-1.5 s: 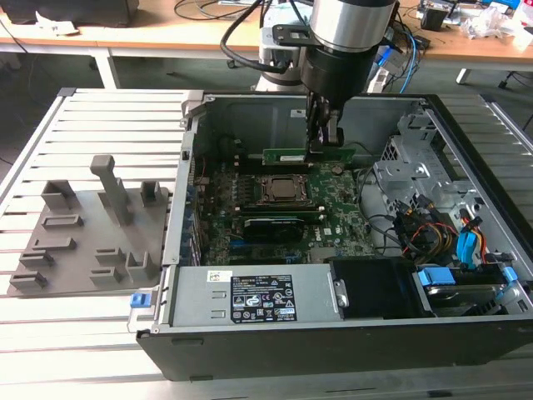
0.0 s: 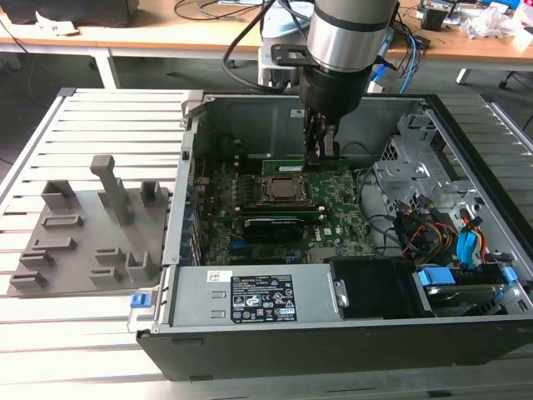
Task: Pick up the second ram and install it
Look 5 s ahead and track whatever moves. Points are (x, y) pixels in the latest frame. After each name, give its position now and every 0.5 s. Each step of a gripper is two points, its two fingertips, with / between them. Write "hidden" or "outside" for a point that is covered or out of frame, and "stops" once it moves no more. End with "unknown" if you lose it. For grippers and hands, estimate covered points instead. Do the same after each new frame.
green RAM stick: (306, 167) (305, 170) (305, 173) (304, 176) (304, 179) (304, 181) (303, 184) (303, 186) (302, 188) (297, 191) (289, 195)
robot gripper: (312, 164)/(312, 160) (312, 167)/(312, 163) (311, 171)/(311, 166) (310, 174)/(310, 170) (310, 177)/(310, 173) (309, 179)/(309, 175) (308, 181)/(308, 177) (308, 183)/(308, 179) (307, 186)/(307, 182) (301, 189)/(301, 185) (293, 192)/(293, 188)

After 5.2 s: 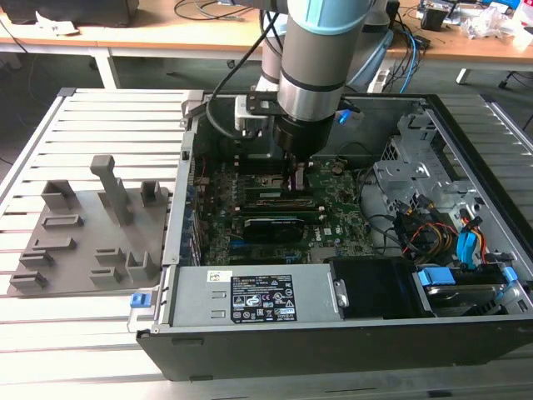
green RAM stick: (286, 196) (282, 199) (281, 202) stops
robot gripper: (289, 193)/(289, 189) (284, 197)/(284, 193) (283, 199)/(283, 195) (285, 201)/(285, 197) stops

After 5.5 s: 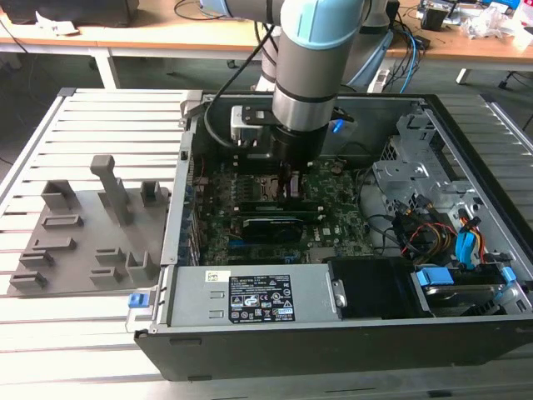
robot gripper: (285, 204)/(285, 195) (287, 186)/(287, 176) (288, 174)/(288, 165) (288, 174)/(288, 165) (297, 176)/(297, 168) (311, 178)/(311, 173) (314, 182)/(314, 178) (315, 188)/(315, 184) (314, 194)/(314, 190) (313, 200)/(313, 196) (312, 203)/(312, 199)

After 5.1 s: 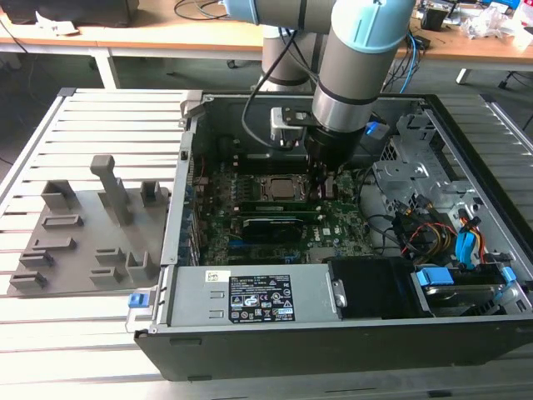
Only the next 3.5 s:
robot gripper: (312, 203)/(312, 199) (303, 202)/(303, 198) (291, 202)/(291, 197) (274, 201)/(274, 197) (257, 201)/(257, 197) (252, 203)/(252, 199) (259, 203)/(259, 199) (276, 200)/(276, 196)

